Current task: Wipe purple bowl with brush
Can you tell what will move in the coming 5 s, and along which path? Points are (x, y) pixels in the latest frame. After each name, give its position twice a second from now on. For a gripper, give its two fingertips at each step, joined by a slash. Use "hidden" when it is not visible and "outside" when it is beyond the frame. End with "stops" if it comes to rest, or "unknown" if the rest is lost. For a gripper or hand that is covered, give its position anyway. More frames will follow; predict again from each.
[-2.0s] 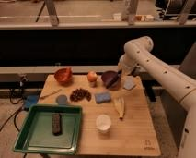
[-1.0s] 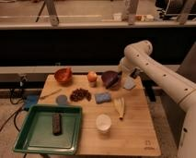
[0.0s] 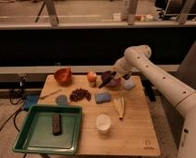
black brush: (108, 79) (100, 78) (95, 78) (95, 79) (96, 80) (102, 80) (101, 79) (96, 78) (96, 80) (98, 81) (102, 81)
robot's right gripper: (113, 75)/(112, 74) (100, 74)/(99, 73) (99, 74)/(98, 73) (98, 77)/(98, 76) (100, 78)/(99, 77) (105, 78)/(104, 77) (104, 76)/(104, 75) (99, 75)/(98, 74) (97, 76)/(96, 75) (100, 78)/(100, 77) (106, 78)/(105, 77)

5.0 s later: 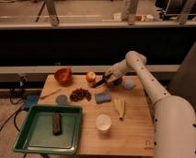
black brush: (102, 81) (104, 82) (102, 79) (98, 77) (98, 80) (103, 81) (104, 80) (99, 77) (96, 78) (99, 80) (105, 81)
robot's right gripper: (106, 78)/(105, 77) (108, 80)/(108, 79) (106, 77)/(106, 76) (101, 75)/(101, 74) (100, 78)/(100, 77) (106, 80)/(105, 79) (108, 78)/(107, 77) (103, 74)/(102, 73) (99, 75)/(98, 74) (100, 78)/(100, 77) (107, 79)/(107, 78)

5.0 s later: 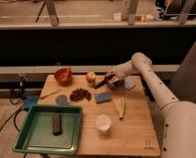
black brush: (105, 81) (103, 78) (101, 78) (102, 79) (104, 80) (105, 79) (100, 77) (98, 79) (102, 82) (102, 81) (101, 80)
robot's right gripper: (107, 79)/(107, 78) (107, 75)/(107, 74) (102, 73)/(102, 72) (101, 77)/(101, 76) (107, 78)/(107, 77) (108, 76)/(108, 75) (104, 74)/(103, 73) (100, 76)/(99, 75) (103, 79)/(103, 78) (108, 78)/(108, 77) (107, 75)/(106, 74)

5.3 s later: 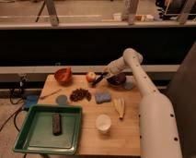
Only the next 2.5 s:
black brush: (100, 79) (99, 81) (103, 82) (107, 82) (102, 79) (100, 79)
robot's right gripper: (103, 75)/(103, 74) (100, 78)/(99, 77) (104, 80)/(104, 79) (109, 80)/(109, 79) (105, 76)/(105, 75) (102, 76)/(102, 75)

